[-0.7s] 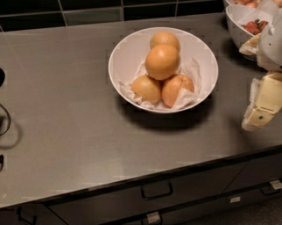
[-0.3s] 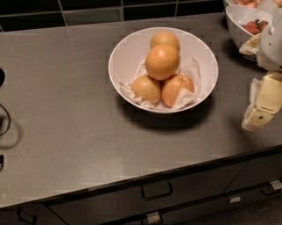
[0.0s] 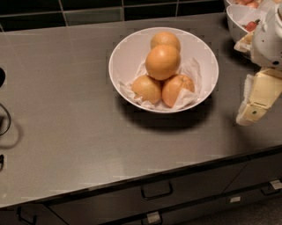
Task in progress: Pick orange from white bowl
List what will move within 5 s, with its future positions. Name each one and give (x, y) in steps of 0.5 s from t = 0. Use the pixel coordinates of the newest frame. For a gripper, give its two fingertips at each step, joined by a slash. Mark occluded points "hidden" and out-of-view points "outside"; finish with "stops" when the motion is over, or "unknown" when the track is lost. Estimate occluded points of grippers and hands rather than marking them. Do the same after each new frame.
robot gripper: (241, 122)/(236, 47) (228, 108)/(221, 39) (220, 98)/(211, 32) (213, 91)/(201, 28) (204, 87)/(188, 28) (191, 83)/(176, 33) (184, 80)/(168, 37) (180, 81)/(164, 38) (178, 82)/(161, 40) (174, 83)/(158, 42) (171, 82)/(157, 43)

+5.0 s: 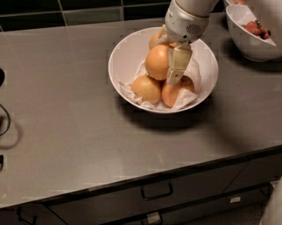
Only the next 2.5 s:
robot gripper: (171, 82)/(157, 43) (169, 83)/(157, 44) (168, 84)/(156, 44) (166, 82)/(155, 45) (164, 80)/(154, 46) (164, 79)/(153, 46)

